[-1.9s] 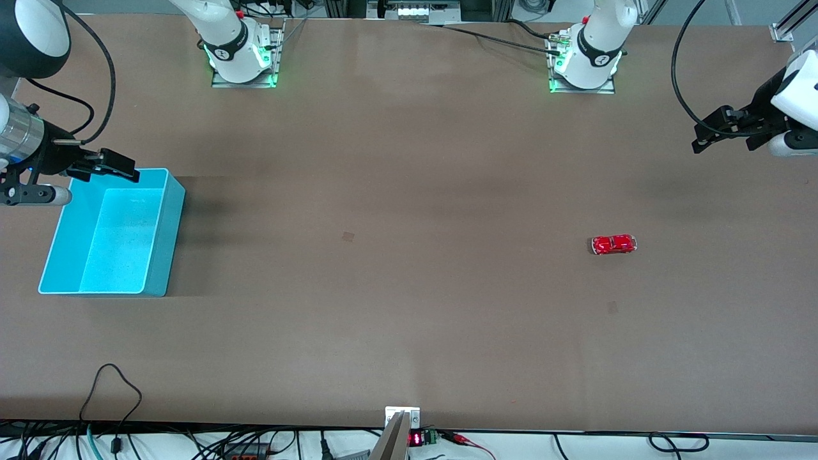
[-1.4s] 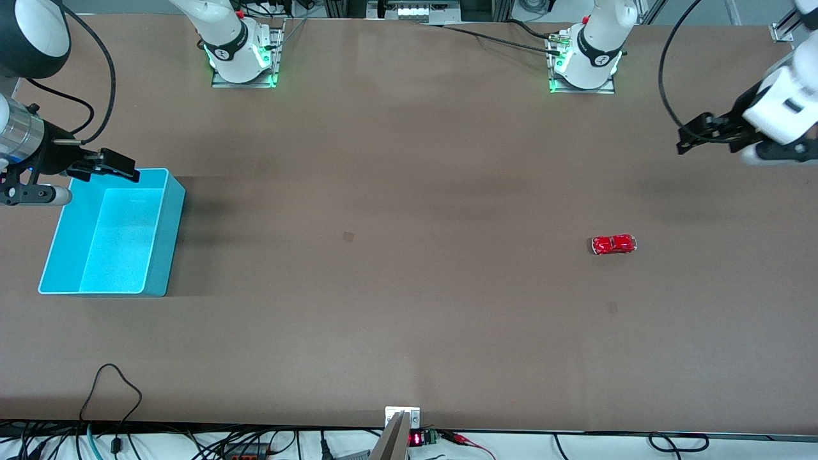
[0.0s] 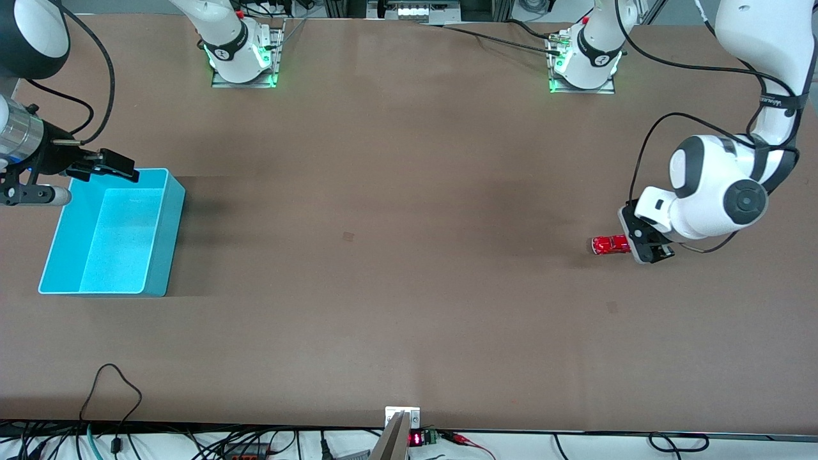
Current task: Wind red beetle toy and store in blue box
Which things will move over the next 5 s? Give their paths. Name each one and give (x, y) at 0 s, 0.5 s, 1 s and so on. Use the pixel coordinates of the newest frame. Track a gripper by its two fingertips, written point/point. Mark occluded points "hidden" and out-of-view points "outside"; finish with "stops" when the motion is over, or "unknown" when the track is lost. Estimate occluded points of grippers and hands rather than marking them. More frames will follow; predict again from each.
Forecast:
red beetle toy car: (613, 244) (613, 244) (613, 244) (613, 244) (614, 243) (614, 242) (621, 241) (643, 239) (659, 237) (613, 238) (509, 244)
robot's left gripper: (625, 217)/(639, 249) (618, 220)/(624, 253) (613, 223)/(619, 254) (614, 226)/(619, 253) (614, 232)/(617, 248) (616, 233)/(618, 248) (616, 233)/(618, 248) (632, 232)/(635, 246) (664, 226)/(666, 242) (669, 212)/(665, 246) (649, 203)/(644, 241)
robot's right gripper: (88, 175)/(133, 175) (70, 172)/(117, 173) (19, 166)/(71, 169) stops

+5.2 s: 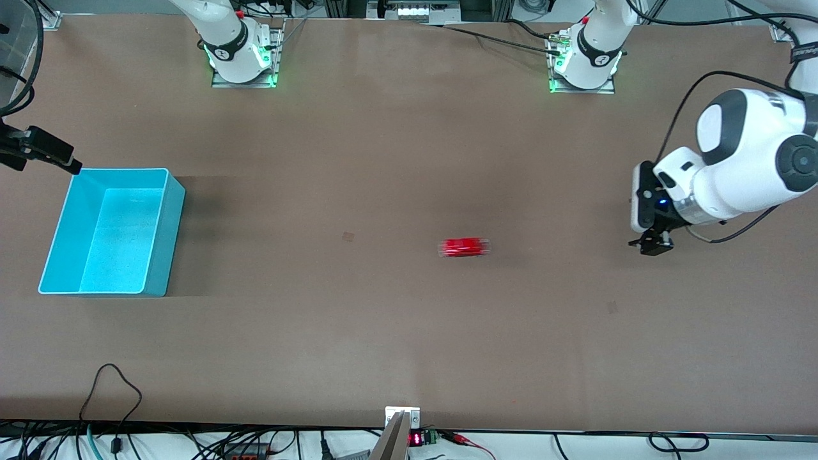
red beetle toy car: (464, 247) (322, 254) (240, 256) (196, 258) (196, 258) (196, 258) (196, 258) (196, 258) (196, 258) (199, 258) (164, 247)
robot's left gripper: (633, 204)/(632, 243) (601, 226)/(626, 262) (627, 243)/(669, 263) (678, 224)/(725, 227) (703, 203)/(753, 203) (698, 195)/(747, 194) (684, 175)/(732, 175) stops
robot's right gripper: (24, 163)/(75, 166) (22, 157)/(71, 163) (78, 176)/(127, 177) (101, 172)/(146, 171) (131, 186)/(171, 181) (149, 223)/(178, 196) (178, 250)/(189, 217) (190, 261)/(199, 229) (192, 265)/(200, 237) (195, 265)/(202, 250) (167, 245)/(182, 233)

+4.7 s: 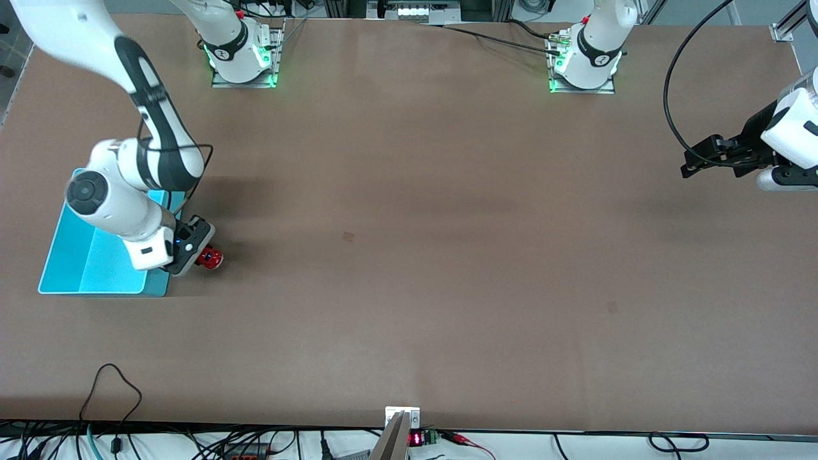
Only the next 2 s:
red beetle toy car: (203, 256) (127, 239) (111, 232) (127, 229) (130, 229)
robot's right gripper: (194, 260)/(205, 246) (118, 234)/(136, 228) (97, 233)/(115, 232) (112, 227)/(132, 227) (55, 225)/(97, 224)

